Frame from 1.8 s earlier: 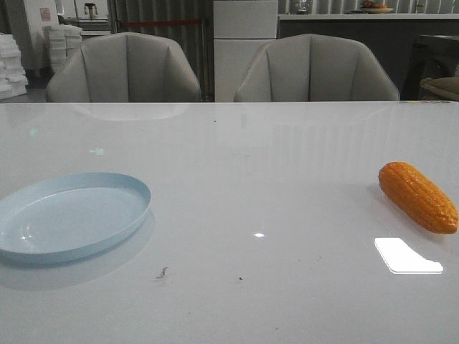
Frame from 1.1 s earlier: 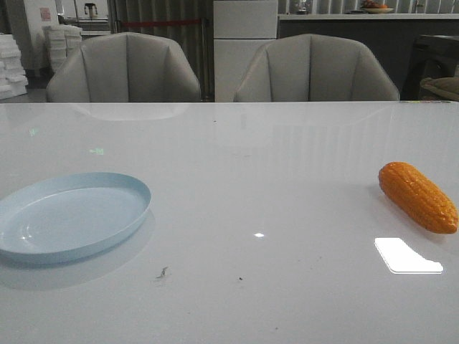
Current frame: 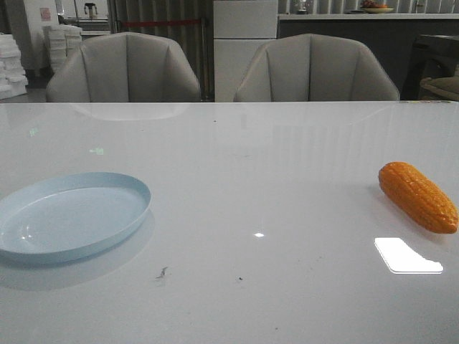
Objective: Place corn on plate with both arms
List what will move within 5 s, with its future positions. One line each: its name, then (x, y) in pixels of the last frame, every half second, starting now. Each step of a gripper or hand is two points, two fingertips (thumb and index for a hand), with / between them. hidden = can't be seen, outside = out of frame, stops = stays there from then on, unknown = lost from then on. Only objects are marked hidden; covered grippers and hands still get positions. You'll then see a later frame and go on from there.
light blue plate: (71, 217) (71, 217) (71, 217) (71, 217) (71, 217) (71, 217) (71, 217) (77, 212) (108, 152) (168, 164) (235, 200)
robot's left gripper: outside outside outside outside outside/(23, 155) outside/(26, 222) outside/(28, 233) outside/(11, 227) (34, 148)/(43, 147) (124, 125)/(132, 123) (172, 186)/(180, 185)

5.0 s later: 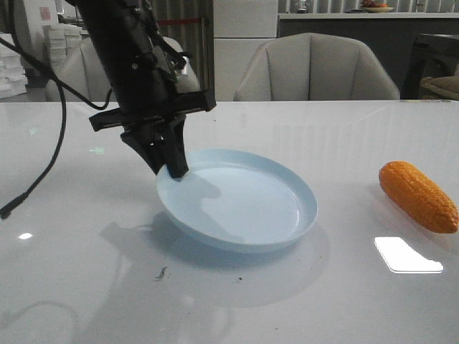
light blue plate: (237, 201) (235, 219) (235, 223) stops
orange corn cob: (418, 197) (418, 197) (418, 197) (418, 197) (418, 197) (419, 197) (413, 191) (395, 174) (361, 150) (283, 141) (261, 200)
robot's left gripper: (172, 187)/(180, 187) (157, 202)/(193, 203) (154, 197)/(193, 200) outside/(159, 1) outside outside stops
robot's right gripper: outside outside outside outside (455, 51)/outside (405, 155)/(450, 154) (390, 197)/(431, 197) (392, 197)/(426, 196) (328, 139)/(357, 137) (228, 137)/(258, 132) (223, 207)/(253, 199)

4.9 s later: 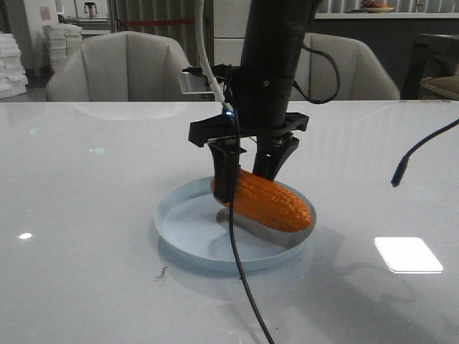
orange corn cob: (261, 200) (258, 202) (256, 205) stops
robot's right gripper: (224, 208)/(254, 200) (215, 204)/(253, 193) (215, 90)/(253, 86) outside outside outside stops

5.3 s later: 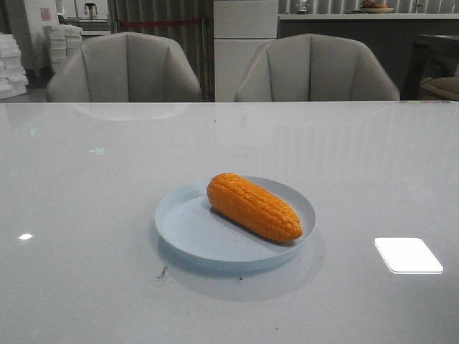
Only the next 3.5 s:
human hand: outside outside outside outside (34, 41)/(37, 43) (26, 38)/(27, 39) (16, 34)/(14, 34) (10, 32)/(6, 32)

